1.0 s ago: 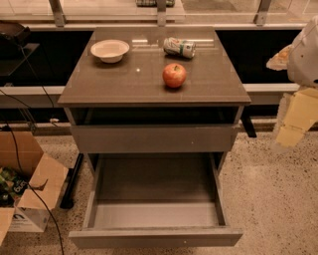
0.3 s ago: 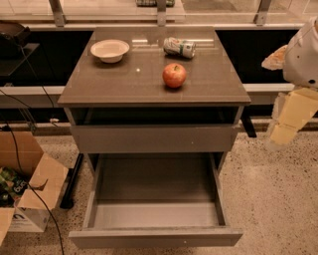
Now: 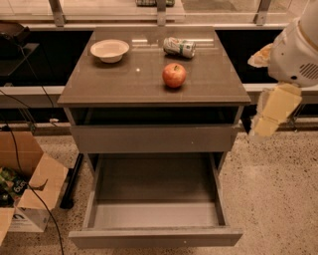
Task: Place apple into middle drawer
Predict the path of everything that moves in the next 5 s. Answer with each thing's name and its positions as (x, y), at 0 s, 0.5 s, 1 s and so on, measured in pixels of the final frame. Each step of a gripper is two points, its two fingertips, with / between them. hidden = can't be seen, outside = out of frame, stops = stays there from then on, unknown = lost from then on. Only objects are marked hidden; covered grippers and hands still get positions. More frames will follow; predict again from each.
robot gripper with yellow fingers: (255, 138)/(249, 62) (241, 129)/(239, 60) (231, 127)/(238, 64) (214, 112)/(228, 58) (200, 100)/(218, 52) (187, 90)/(204, 51) (177, 89)/(193, 53) (169, 89)/(183, 56) (162, 88)/(174, 61) (166, 85)/(171, 67) (170, 83)/(175, 64)

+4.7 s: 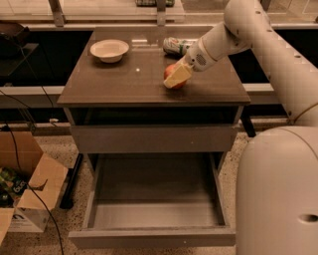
red apple: (176, 76) (180, 72) (177, 88) (171, 114) (164, 140) (163, 143) (161, 148) (163, 161) (163, 168) (162, 173) (160, 182)
robot gripper with yellow fingers: (167, 85)/(173, 67) (171, 82)/(176, 62) (168, 100)/(173, 78) (162, 128)/(167, 103) (155, 156)/(161, 129) (154, 158)/(160, 131) (154, 163)/(158, 137) (156, 175)/(160, 151) (157, 181)/(160, 158) (156, 186)/(159, 164) (154, 193)/(157, 173)

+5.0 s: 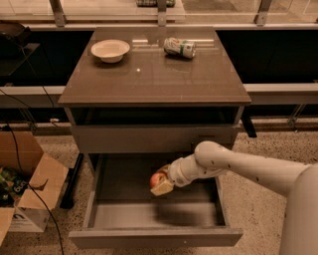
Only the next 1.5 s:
red apple: (160, 182) (158, 190) (156, 199) (155, 205)
robot gripper with yellow fingers: (154, 193)/(157, 173) (152, 202)/(155, 182) (150, 212)/(154, 191) (149, 219)/(153, 197)

